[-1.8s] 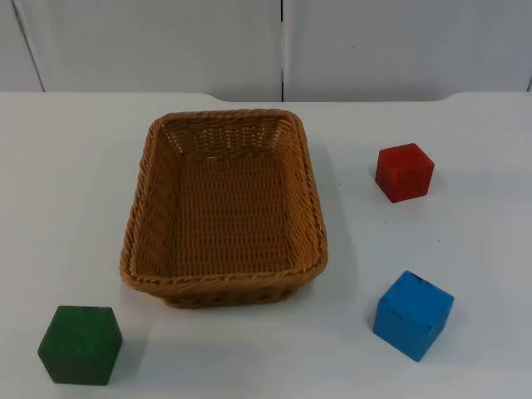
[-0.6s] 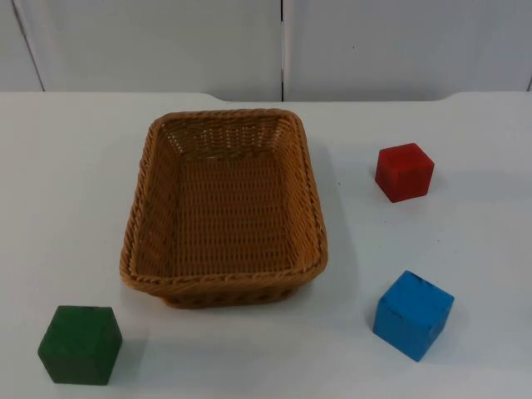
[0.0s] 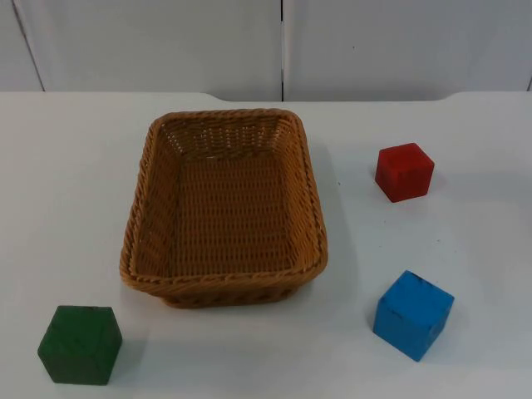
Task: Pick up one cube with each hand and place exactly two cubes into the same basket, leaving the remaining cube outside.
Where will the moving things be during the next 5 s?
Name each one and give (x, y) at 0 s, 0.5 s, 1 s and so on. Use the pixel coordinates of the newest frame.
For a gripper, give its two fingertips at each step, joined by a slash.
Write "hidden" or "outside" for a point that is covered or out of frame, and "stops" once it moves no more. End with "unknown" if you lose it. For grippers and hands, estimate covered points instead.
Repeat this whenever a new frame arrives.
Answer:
green cube: (80, 345) (80, 345) (80, 345) (80, 345) (80, 345) (80, 345) (80, 345) (80, 345) (80, 345) (66, 319) (50, 288)
red cube: (405, 172) (405, 172) (405, 172) (405, 172) (405, 172) (405, 172) (405, 172) (405, 172) (405, 172) (414, 134) (425, 86)
robot's left gripper: outside outside outside outside/(27, 212) (3, 243)/(102, 257) (15, 281)/(107, 290) (33, 329)/(119, 338) (39, 355)/(124, 362) (50, 349)/(122, 354) (62, 352)/(108, 355) (41, 293)/(91, 294)
robot's right gripper: outside outside (456, 13)/(523, 6) (399, 69)/(457, 61) (390, 113)/(446, 103) (387, 138)/(441, 127) (383, 161)/(436, 150) (369, 178)/(420, 165) (373, 187)/(417, 176) (383, 171)/(411, 164) (396, 90)/(426, 84)

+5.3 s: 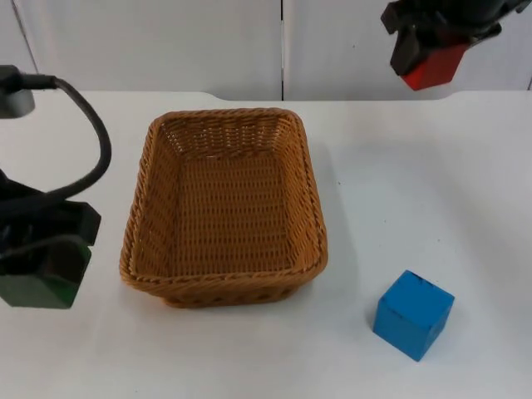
green cube: (40, 268) (83, 236) (125, 204) (162, 199) (195, 213) (207, 224) (213, 237) stops
red cube: (431, 57) (377, 54) (323, 50) (283, 69) (253, 104) (240, 144) (239, 164) (239, 167) (236, 168) (231, 169) (231, 169)
robot's left gripper: (23, 269)/(75, 269) (33, 223)/(85, 223) (91, 196)/(139, 201) (165, 193)/(207, 200) (189, 209)/(228, 220) (199, 217)/(236, 229) (200, 240)/(235, 253) (200, 245)/(235, 259) (193, 242)/(242, 262) (192, 206)/(245, 226) (176, 116)/(235, 136)
robot's right gripper: (401, 70)/(432, 64) (361, 70)/(391, 61) (300, 47)/(331, 37) (245, 85)/(274, 76) (222, 115)/(250, 107) (214, 153)/(241, 145) (214, 173)/(241, 164) (215, 174)/(241, 165) (212, 175)/(243, 165) (208, 134)/(243, 121) (213, 65)/(251, 52)

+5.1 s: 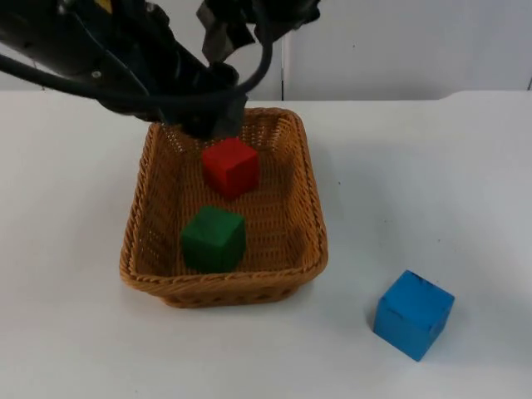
robot's left gripper: (172, 106)/(232, 127) (150, 74)/(215, 95) (130, 40)/(199, 61) (69, 68)/(143, 94) outside/(75, 51) outside outside outside outside outside outside
robot's right gripper: (215, 55)/(254, 43) (228, 8)/outside outside (313, 6)/outside (404, 28)/(454, 10) (498, 20)/outside outside outside outside outside outside

